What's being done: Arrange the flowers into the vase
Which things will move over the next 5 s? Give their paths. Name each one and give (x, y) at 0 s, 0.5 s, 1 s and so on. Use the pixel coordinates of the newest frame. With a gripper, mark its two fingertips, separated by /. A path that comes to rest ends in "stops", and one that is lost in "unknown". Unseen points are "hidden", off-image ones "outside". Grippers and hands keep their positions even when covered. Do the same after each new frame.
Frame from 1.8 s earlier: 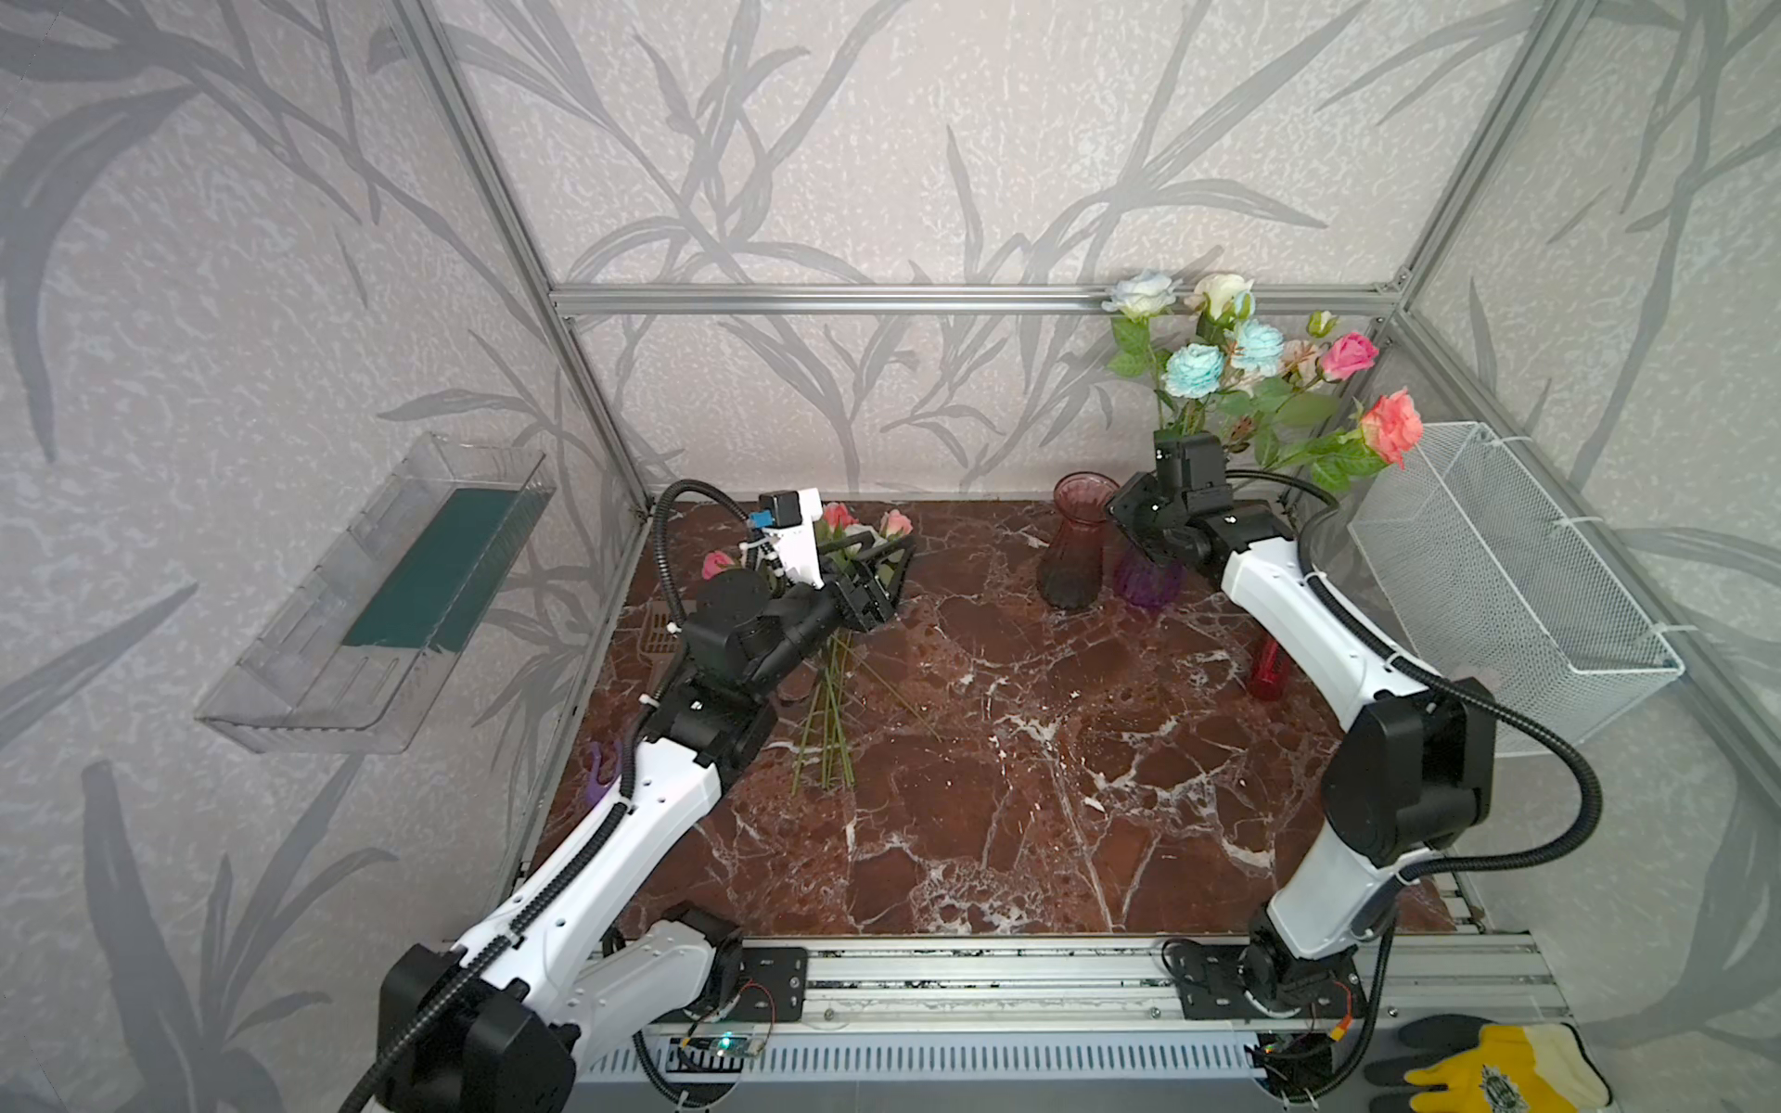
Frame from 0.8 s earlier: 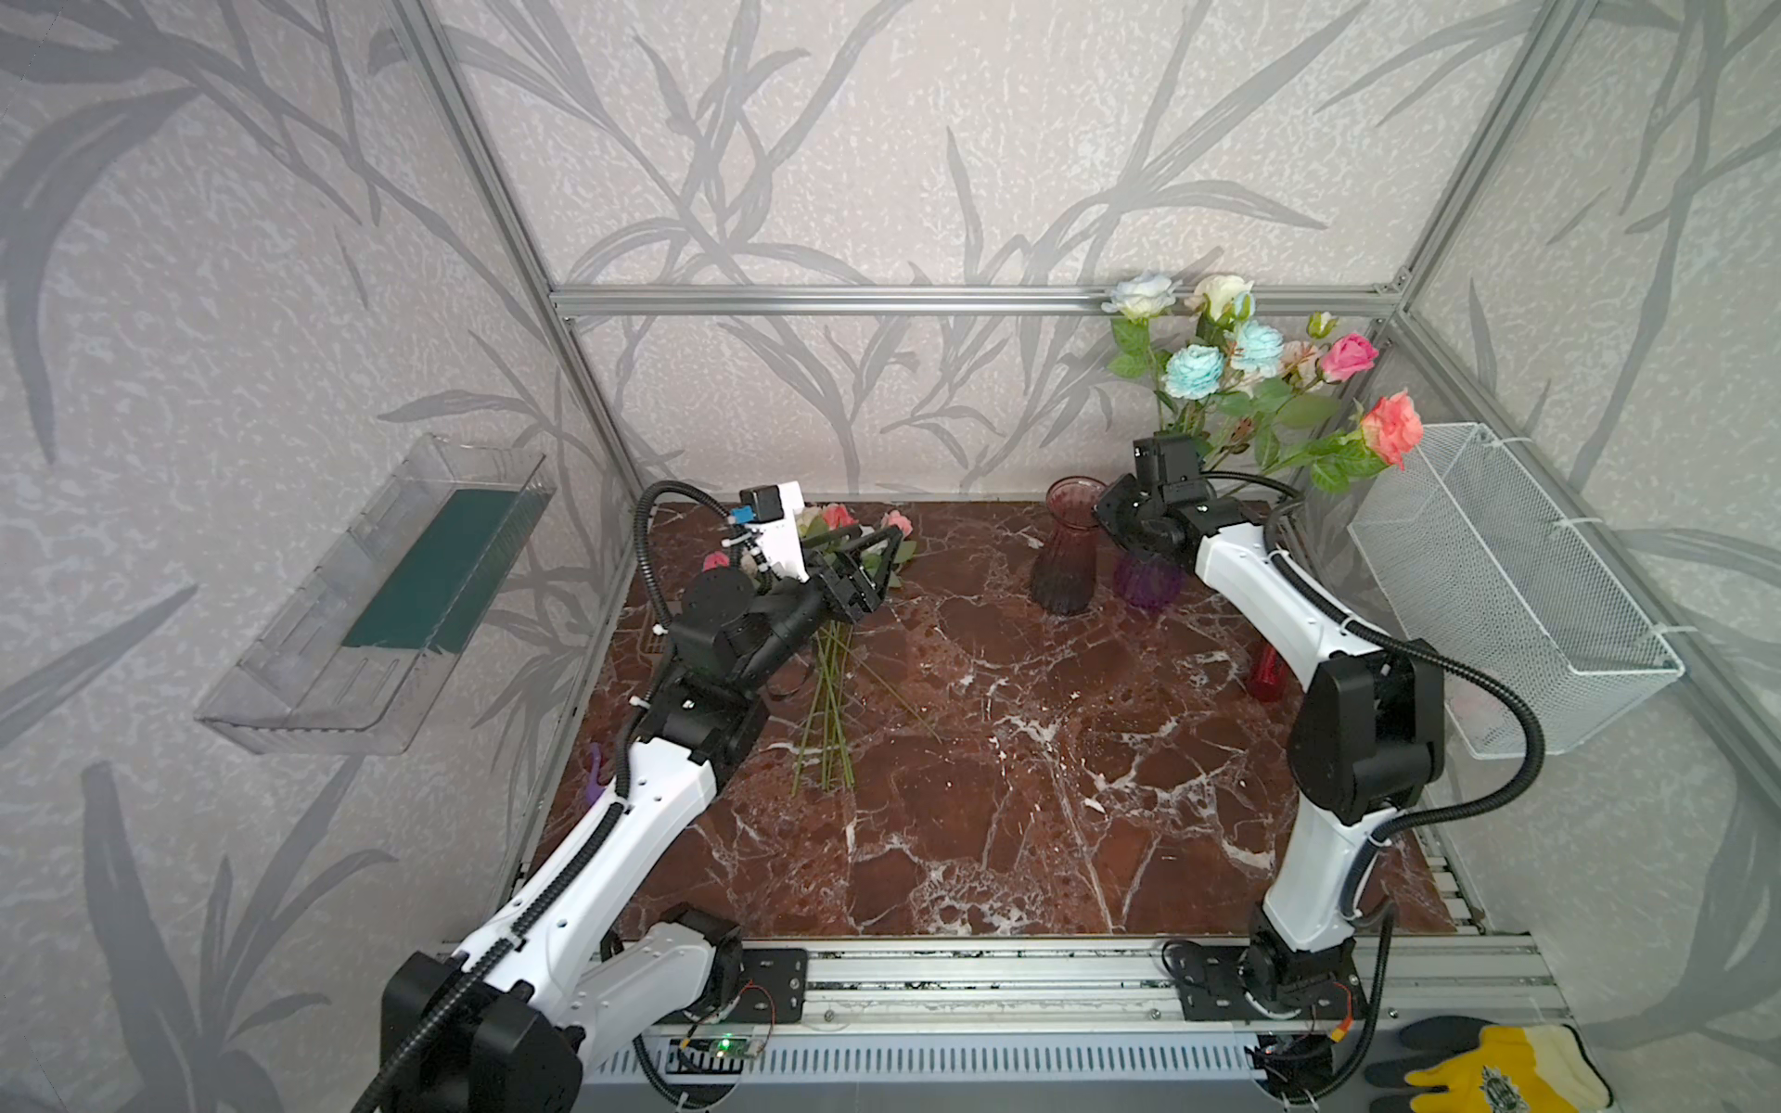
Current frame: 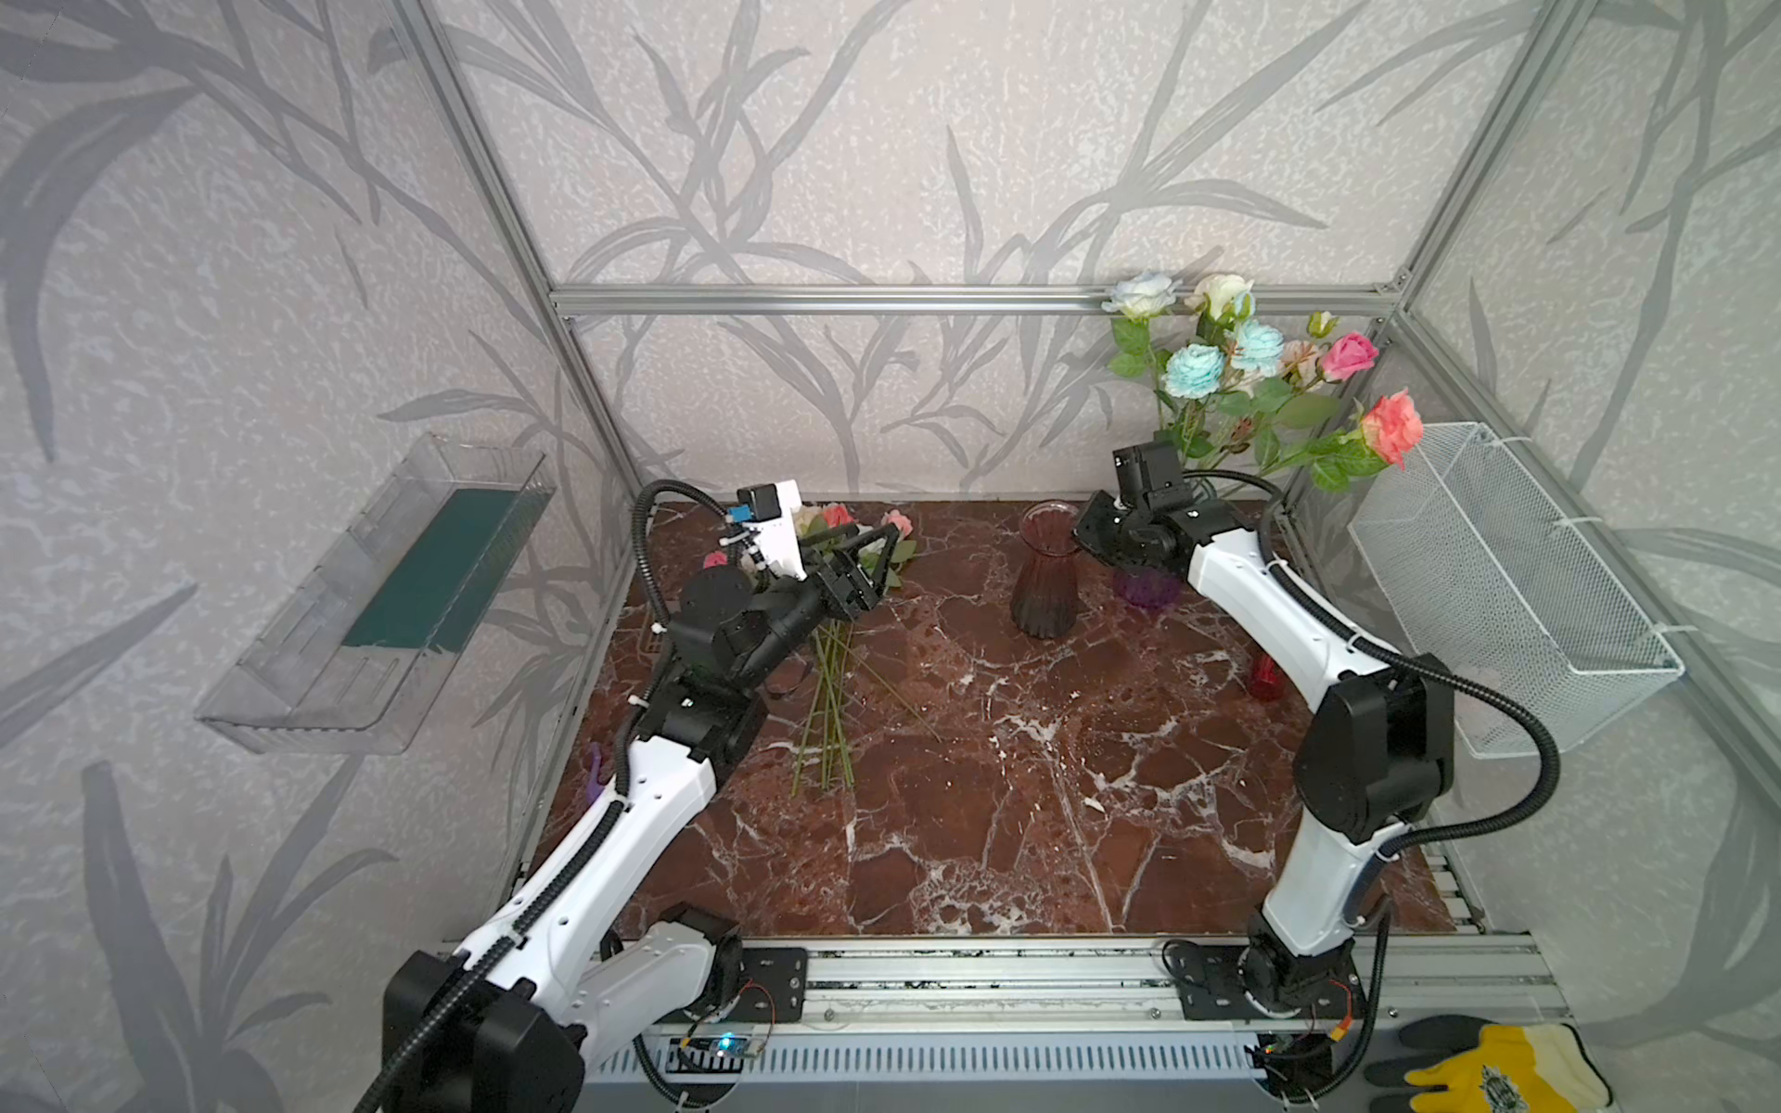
dark red glass vase: (1046, 570) (1032, 651) (1021, 676) stops
bright pink rose: (796, 626) (796, 626) (796, 626) (796, 626) (796, 626) (801, 623) (856, 555) (910, 486) (967, 467) (994, 478) (1001, 491)
robot's left gripper: (855, 526)/(891, 528) (857, 536)/(893, 534) (846, 560)/(884, 549) (845, 620)/(875, 606) (851, 673)/(876, 659) (861, 671)/(865, 669) (860, 641)/(860, 641) (904, 571)/(904, 571) (982, 601)/(982, 601) (988, 608)/(988, 608) (992, 613)/(992, 613)
robot's right gripper: (1077, 530)/(1082, 534) (1065, 604)/(1070, 606) (1052, 634)/(1058, 637) (1039, 614)/(1064, 625) (1119, 622)/(1148, 634) (1139, 635)/(1167, 648) (1133, 634)/(1159, 646) (1082, 596)/(1108, 602) (997, 512)/(1025, 511) (1000, 538)/(1020, 537) (984, 536)/(1000, 535)

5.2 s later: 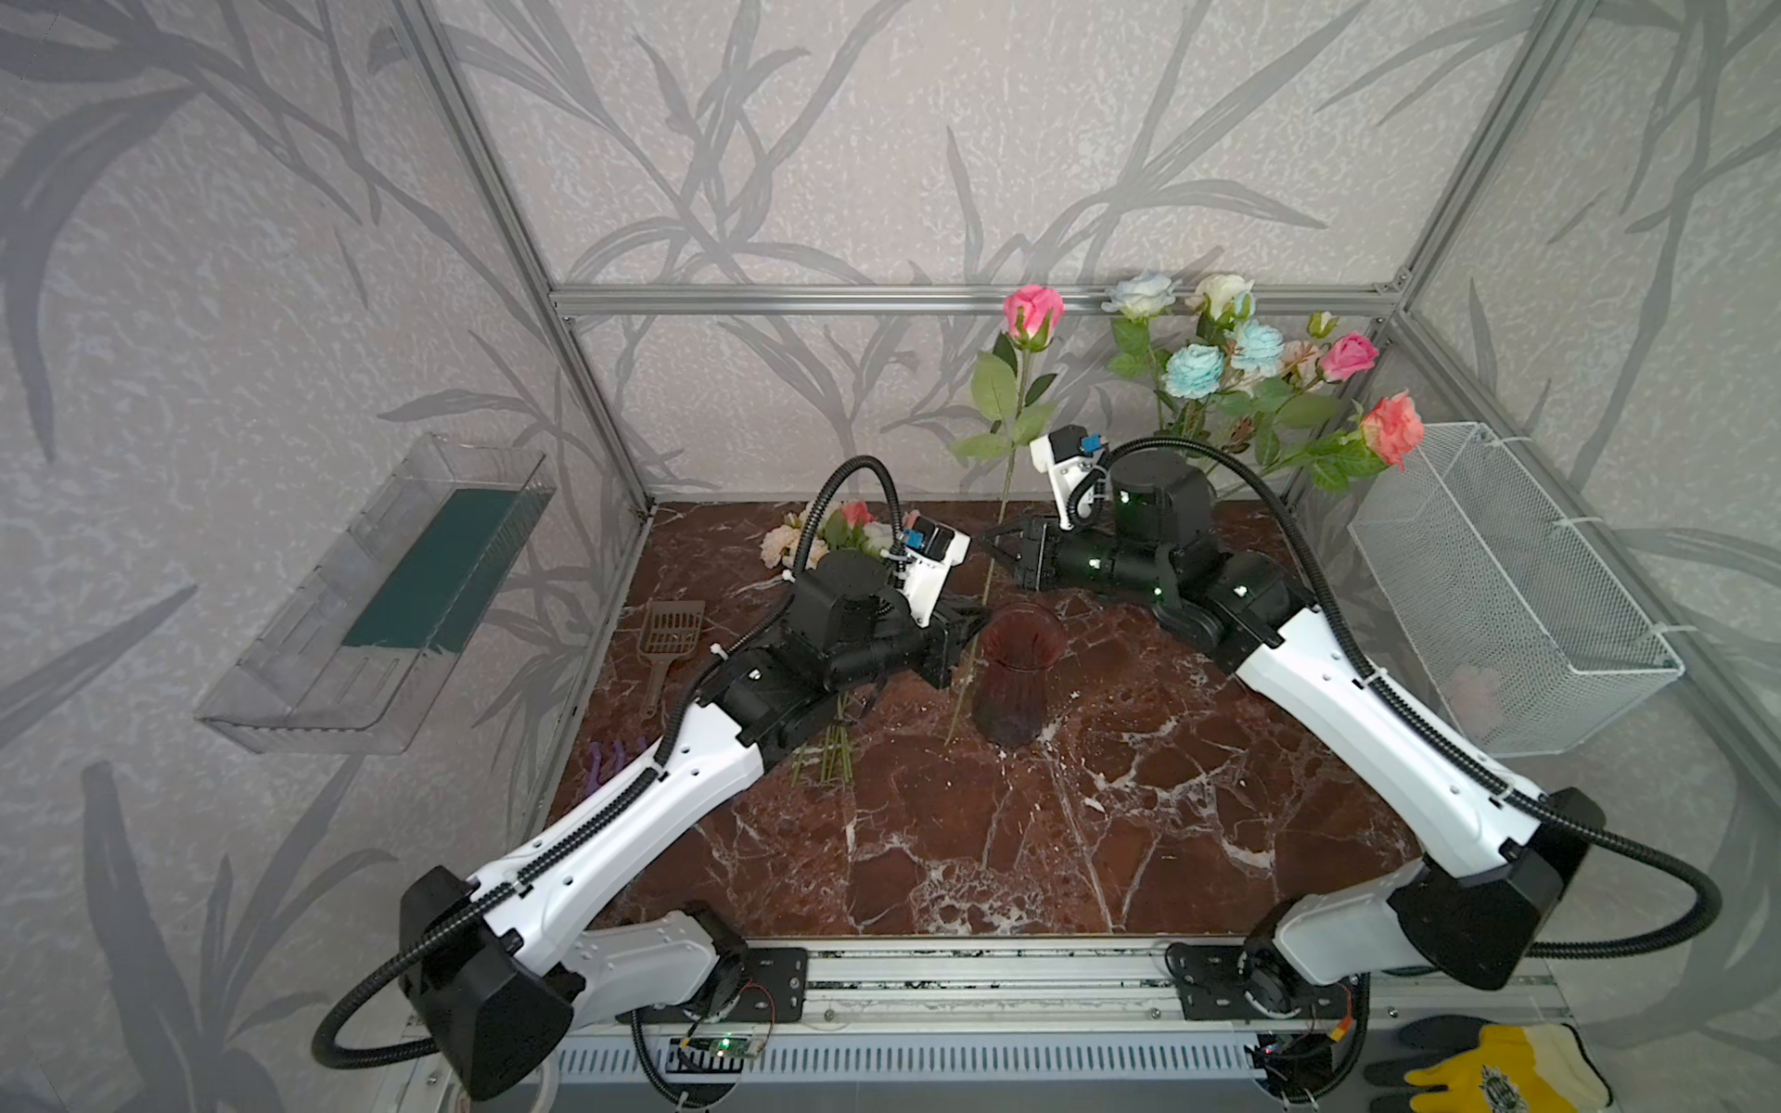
bright pink rose: (1005, 498) (1046, 456) (1102, 412) (1056, 511) (1035, 551) stops
cream rose: (832, 632) (832, 632) (832, 632) (832, 632) (832, 632) (832, 632) (832, 632) (866, 581) (902, 527) (938, 473) (973, 479)
robot's left gripper: (992, 614)/(992, 614) (912, 569)/(963, 591) (815, 549)/(868, 542) (818, 585)/(855, 575) (821, 626)/(836, 623) (828, 648)/(830, 647) (826, 649)/(835, 648) (833, 647)/(833, 647) (830, 561)/(830, 561) (926, 550)/(926, 550) (971, 572)/(971, 573)
robot's right gripper: (981, 539)/(983, 539) (1024, 511)/(1025, 511) (1076, 466)/(1077, 465) (1038, 550)/(1047, 549) (1057, 571)/(1075, 567) (1121, 613)/(1138, 609) (1122, 622)/(1139, 618) (1125, 620)/(1142, 617) (1113, 605)/(1130, 601) (1019, 581)/(1042, 571) (964, 544)/(988, 537)

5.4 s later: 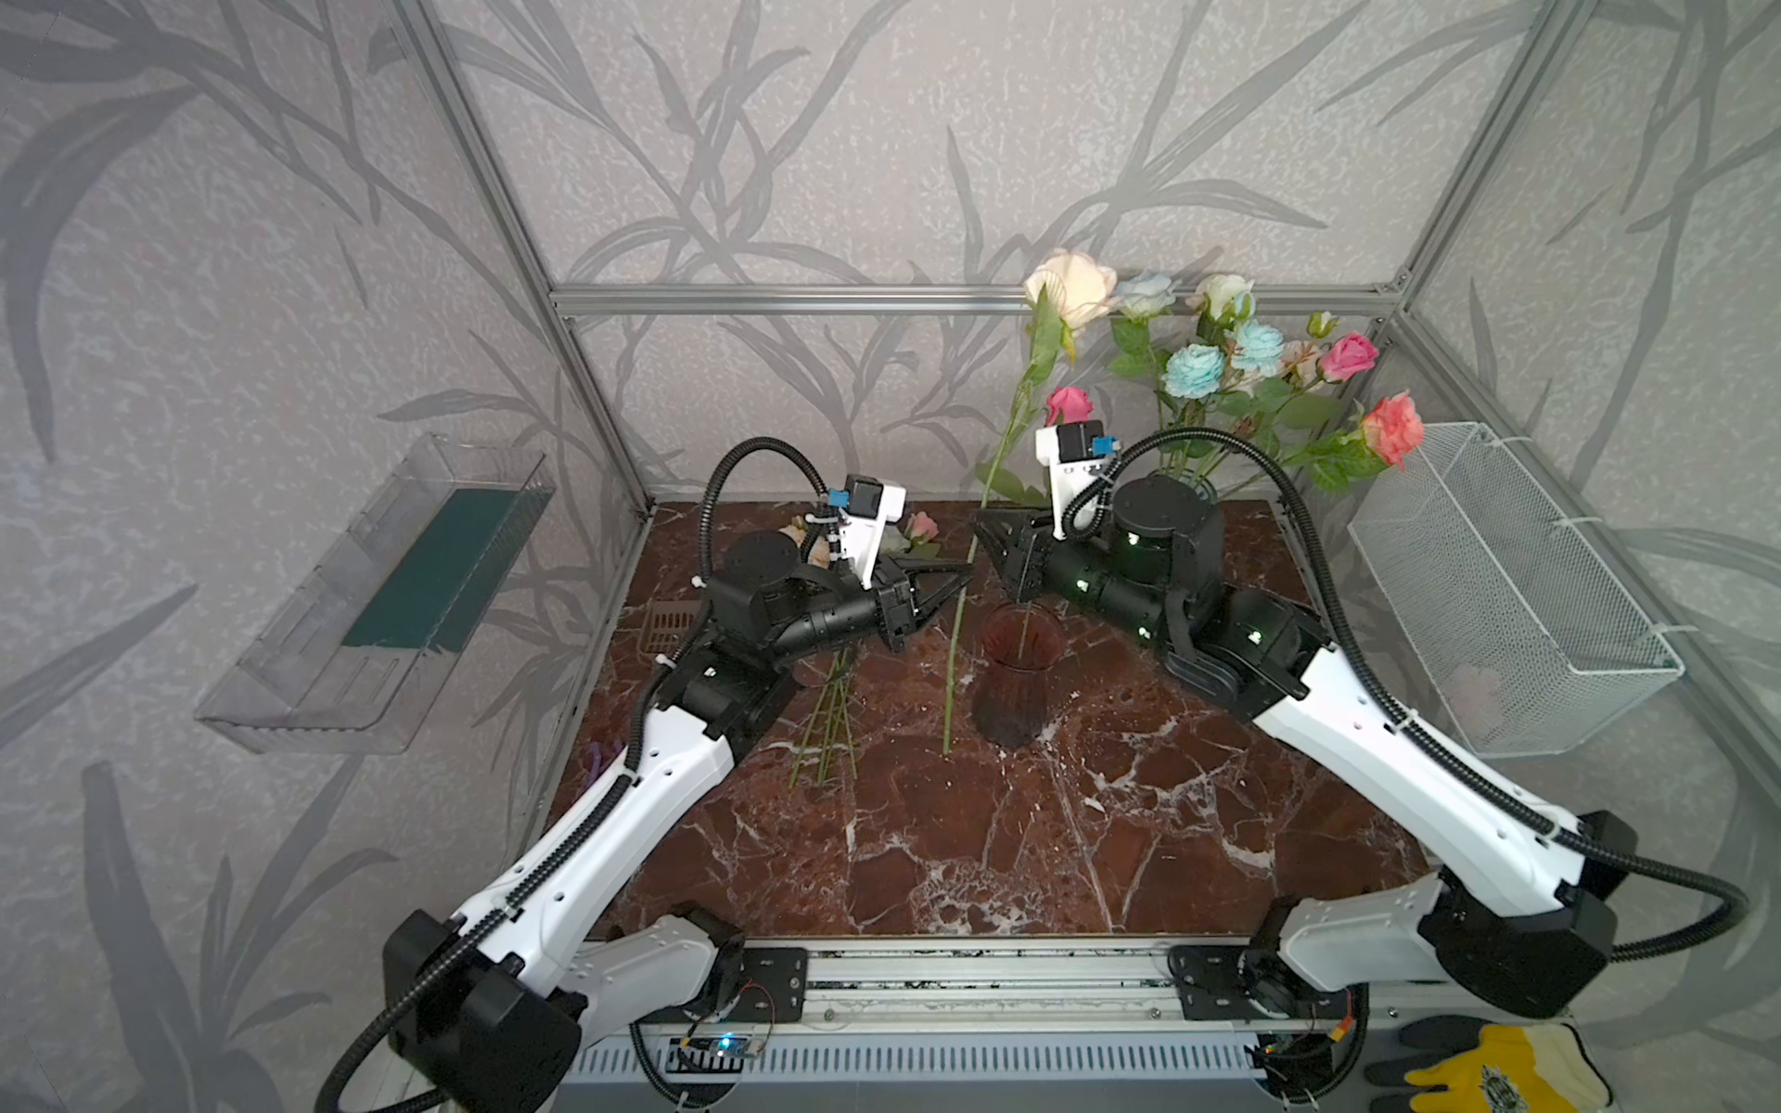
cream rose: (1002, 484) (1010, 466) (1091, 429) (1119, 456) (1075, 529) (1059, 556) stops
robot's left gripper: (971, 572)/(971, 572) (954, 558)/(978, 579) (807, 527)/(852, 519) (798, 534)/(834, 517) (805, 564)/(830, 547) (810, 584)/(833, 567) (822, 603)/(837, 597) (831, 633)/(844, 633) stops
robot's right gripper: (976, 516)/(986, 514) (972, 514)/(973, 514) (1096, 443)/(1097, 443) (1094, 480)/(1095, 480) (1059, 547)/(1067, 547) (1047, 561)/(1073, 559) (1121, 635)/(1146, 634) (1128, 673)/(1152, 672) stops

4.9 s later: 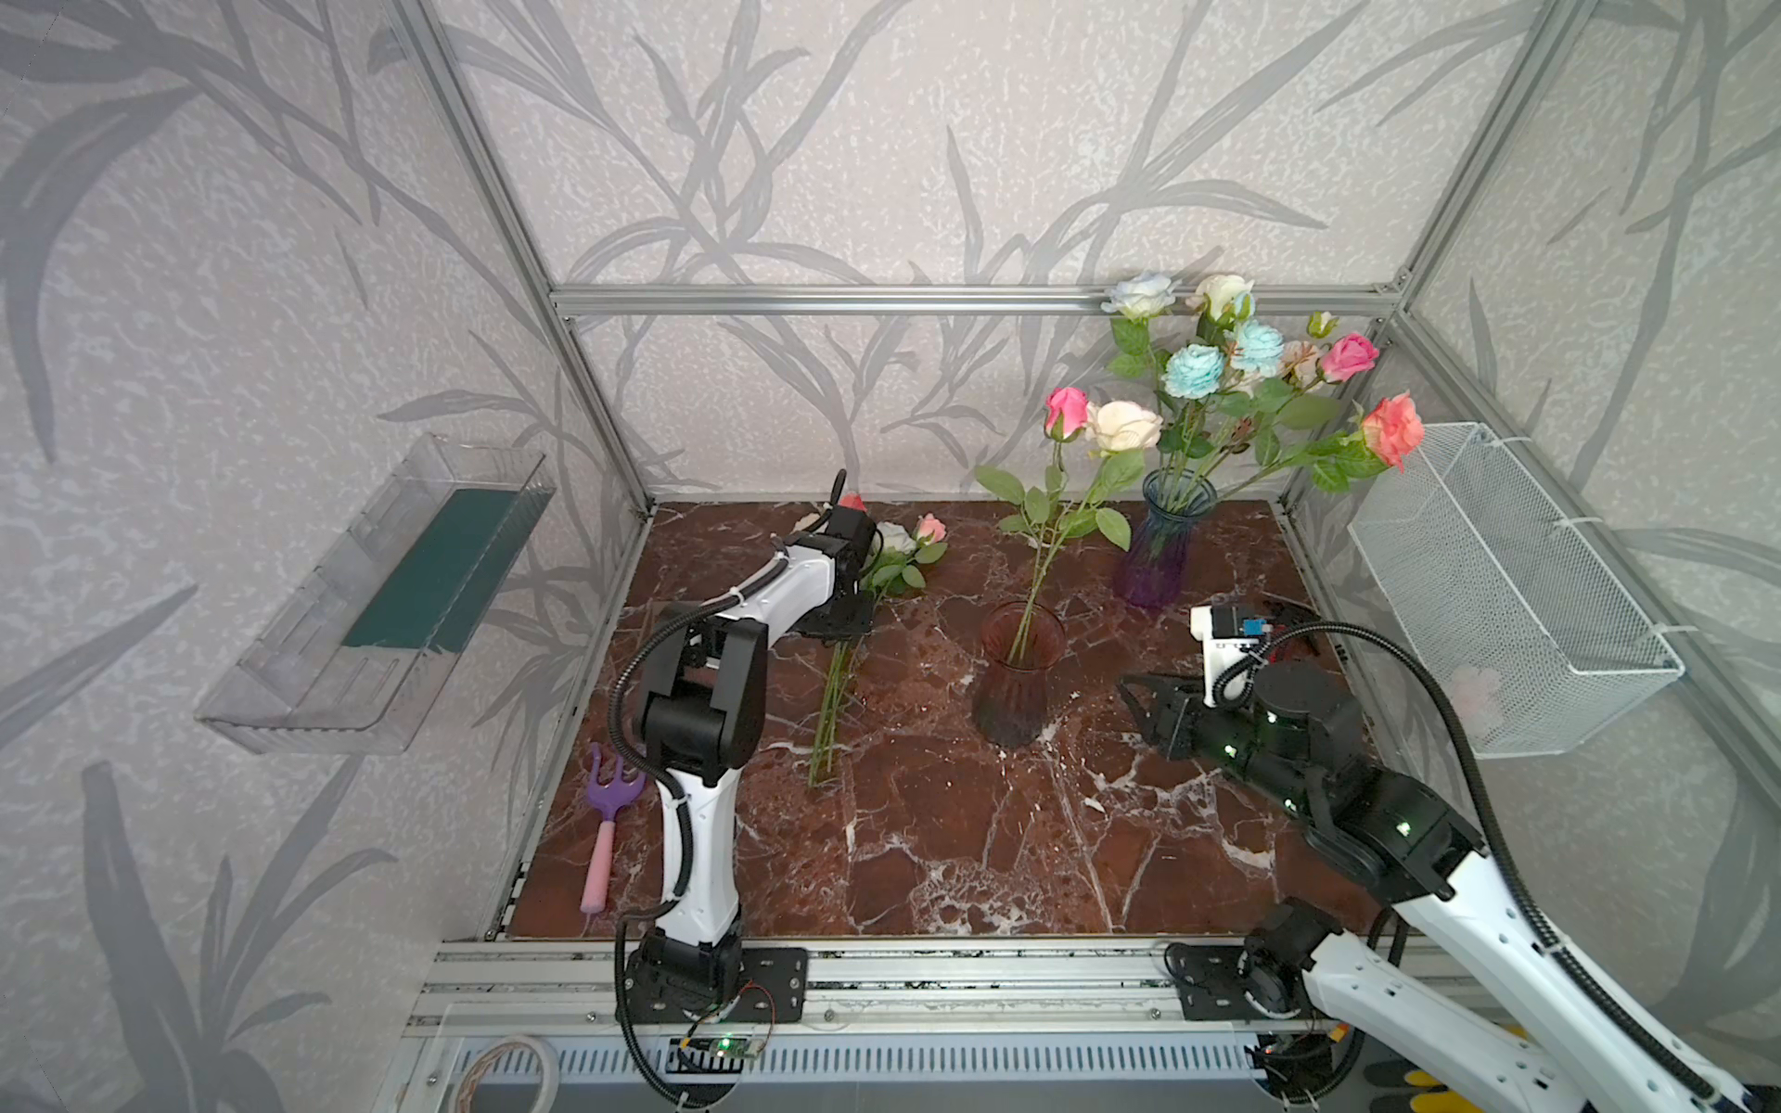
coral rose: (838, 629) (838, 629) (838, 590) (896, 519) (994, 521) (998, 516) (1063, 454) (1147, 378) (1065, 496) (1039, 540) (1041, 540)
robot's left gripper: (842, 634)/(844, 634) (845, 633)/(846, 633) (845, 599)/(845, 599) (891, 554)/(891, 554) (988, 599)/(988, 599) (988, 602)/(988, 602) (932, 570)/(967, 599) (808, 534)/(859, 536) (803, 535)/(849, 532) (804, 532)/(849, 527) (813, 560)/(843, 551)
robot's right gripper: (1120, 679)/(1144, 678) (1120, 679)/(1143, 679) (1123, 674)/(1146, 674) (1115, 635)/(1138, 632) (980, 598)/(1009, 586) (980, 558)/(984, 557) (1003, 520)/(1004, 520) (1107, 425)/(1109, 425) (1040, 525)/(1045, 524) (1026, 554)/(1042, 550) (1074, 588)/(1092, 581)

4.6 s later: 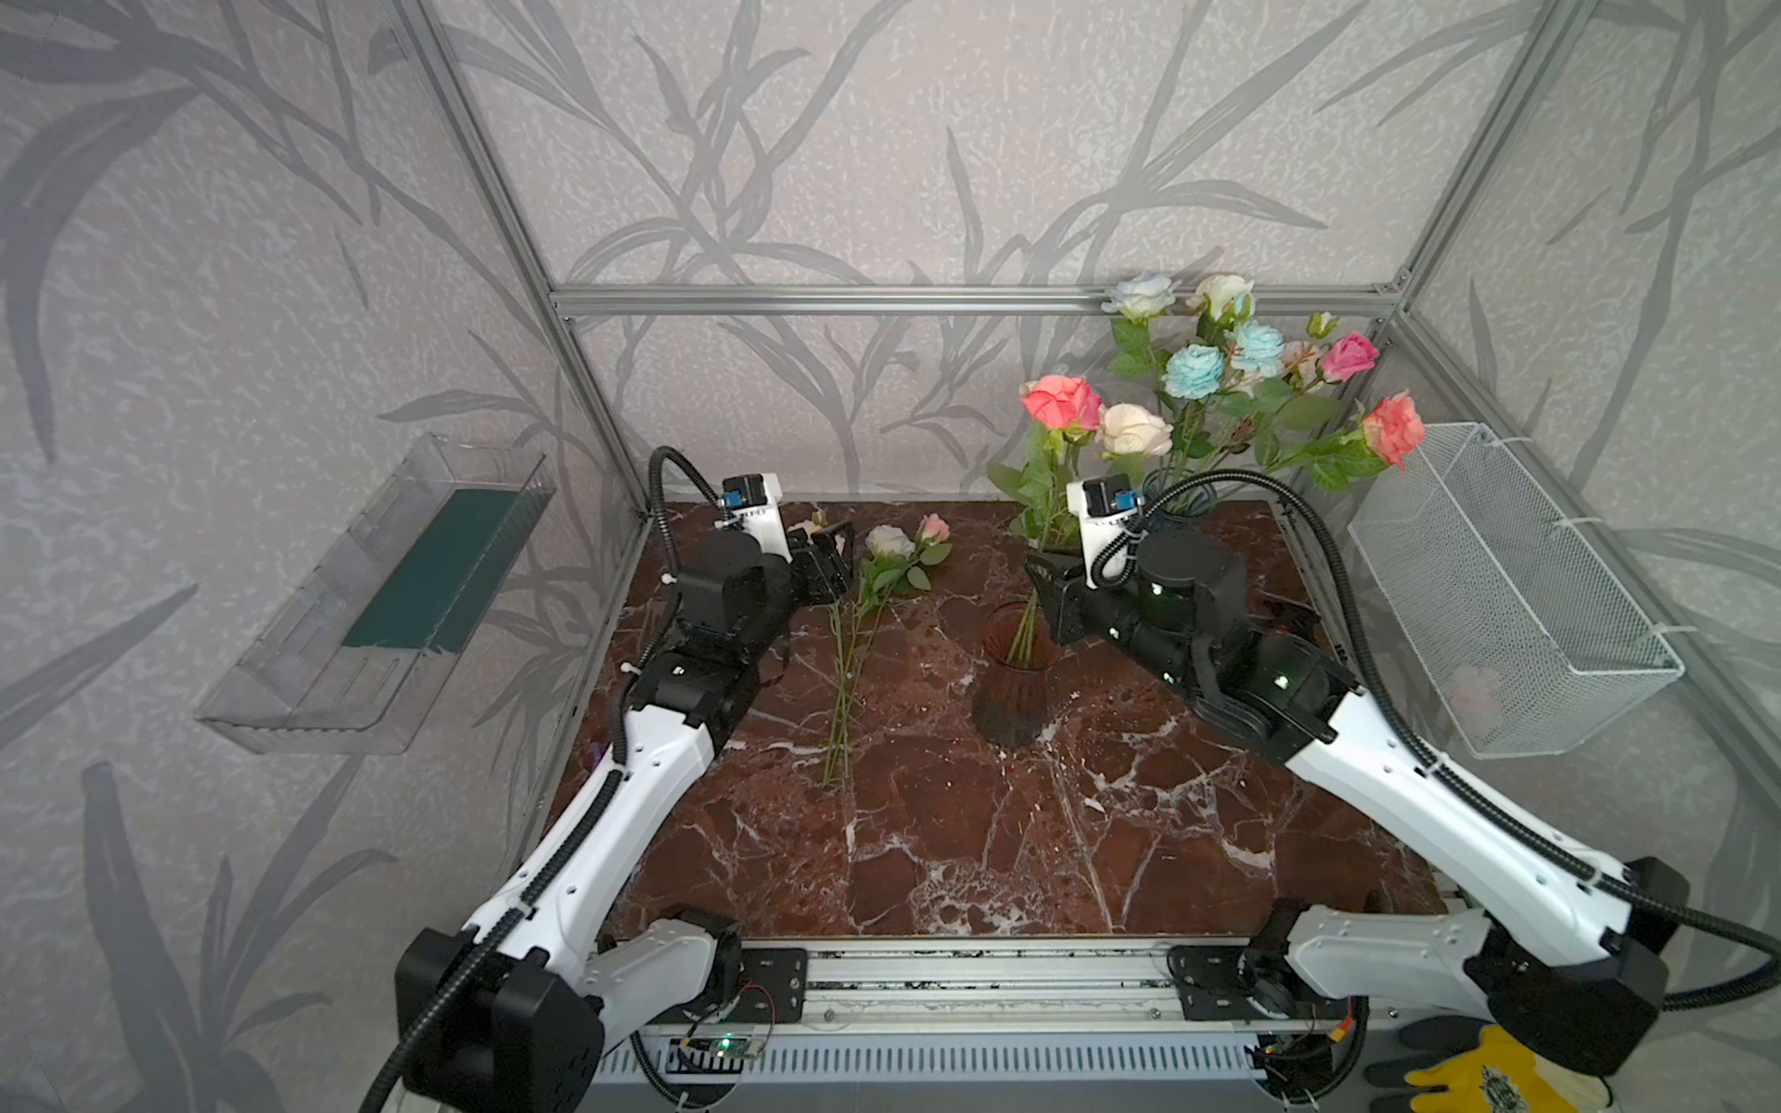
pale blue-white rose: (854, 643) (854, 643) (854, 643) (854, 643) (854, 643) (854, 637) (857, 570) (885, 523) (985, 553) (1005, 559) (1005, 554)
robot's left gripper: (805, 531)/(848, 525) (819, 571)/(848, 564) (845, 628)/(862, 627) (846, 649)/(859, 650) (850, 655)/(859, 656) (856, 651)/(857, 651) (857, 584)/(857, 584) (887, 557)/(887, 557) (986, 600)/(986, 600) (996, 607)/(996, 607) (979, 595)/(1005, 619)
robot's right gripper: (1025, 558)/(1042, 552) (1087, 606)/(1105, 598) (1112, 677)/(1133, 673) (1126, 693)/(1148, 689) (1130, 695)/(1151, 692) (1132, 696)/(1153, 693) (1126, 693)/(1147, 690) (1109, 673)/(1131, 669) (1024, 602)/(1048, 595) (986, 585)/(997, 582) (991, 578)/(992, 578)

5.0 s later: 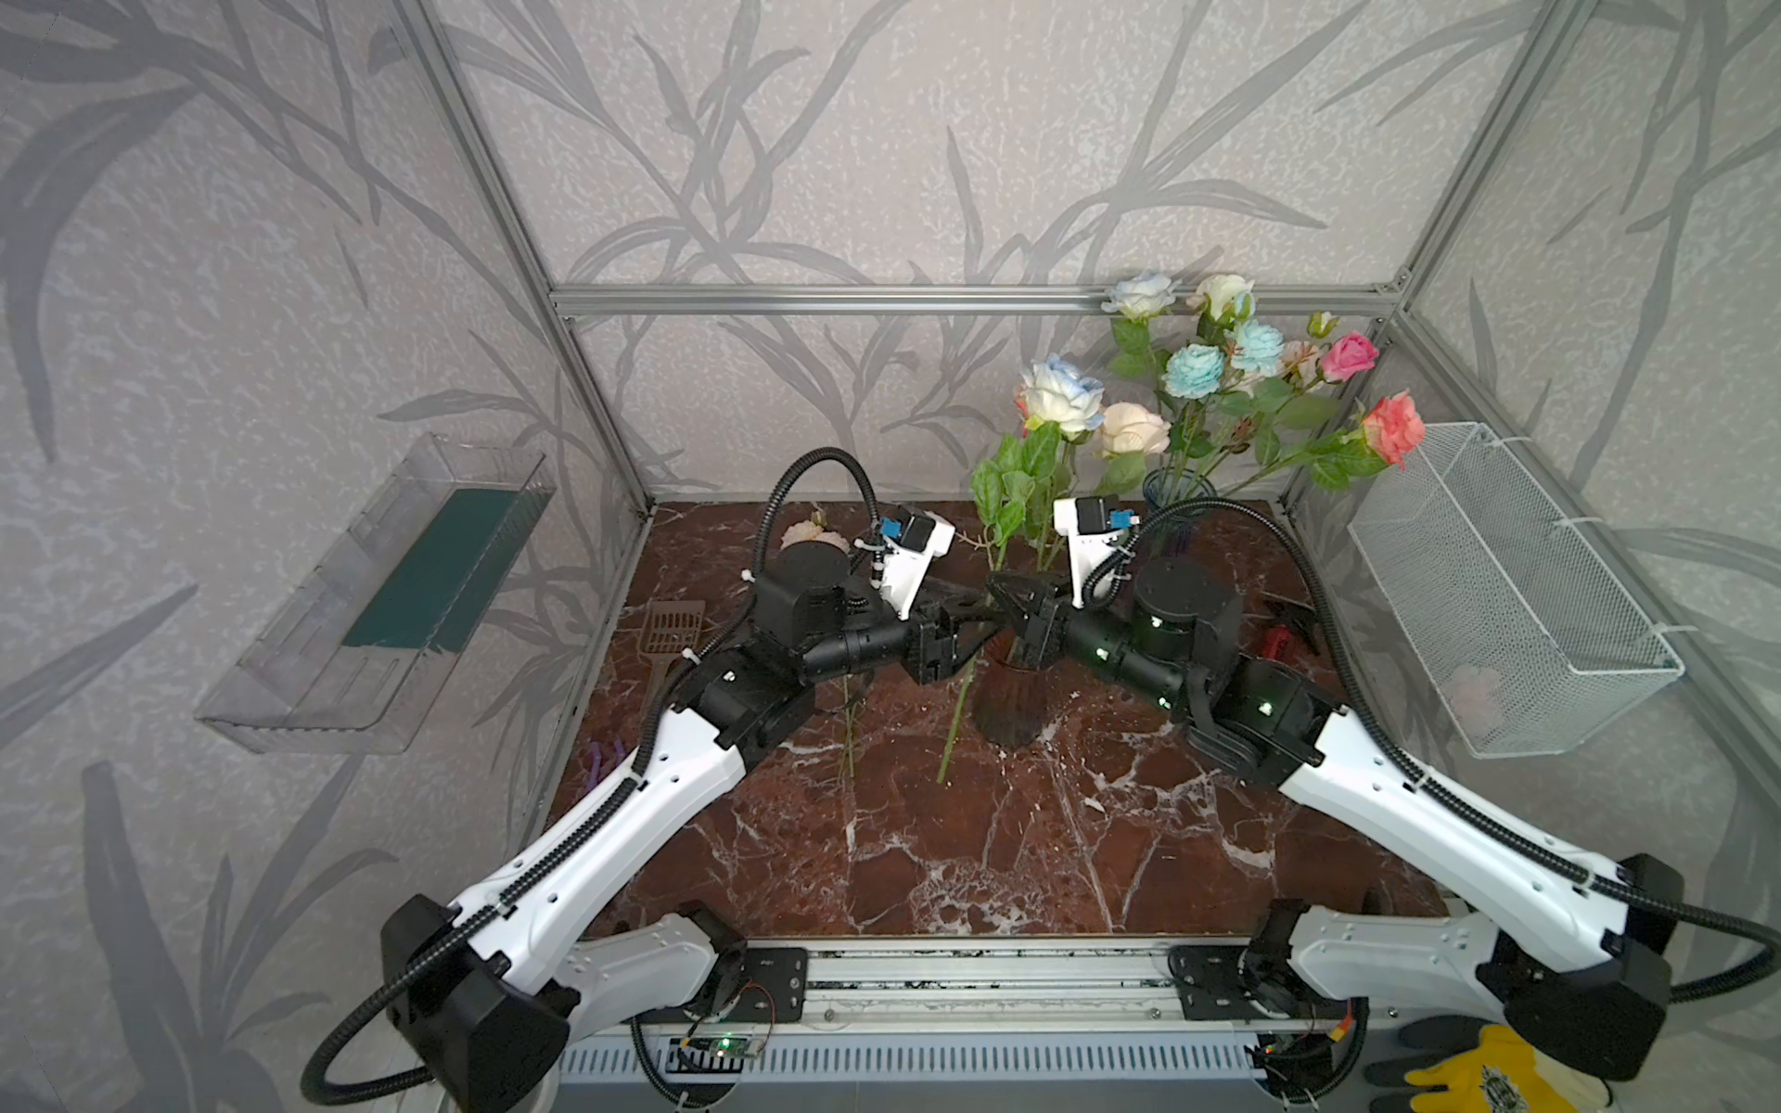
pale blue-white rose: (1005, 554) (1102, 445) (1060, 487) (1019, 563) (1006, 577) stops
small light pink rosebud: (874, 640) (874, 640) (874, 640) (874, 640) (874, 640) (874, 640) (874, 640) (874, 640) (874, 640) (877, 637) (877, 579)
robot's left gripper: (979, 595)/(1005, 619) (882, 552)/(924, 568) (855, 536)/(895, 542) (855, 535)/(894, 539) (856, 548)/(895, 545) (849, 606)/(878, 604) (846, 647)/(873, 645) (854, 681)/(871, 680) (861, 698)/(870, 699) (870, 697)/(871, 698) (872, 652)/(872, 652)
robot's right gripper: (991, 578)/(992, 578) (1083, 480)/(1084, 480) (1067, 498)/(1068, 497) (1040, 539)/(1065, 531) (1067, 576)/(1093, 567) (1124, 628)/(1148, 621) (1173, 655)/(1197, 651) (1189, 685)/(1212, 682) (1192, 694)/(1215, 691) (1188, 693)/(1210, 690) (1172, 683)/(1194, 681)

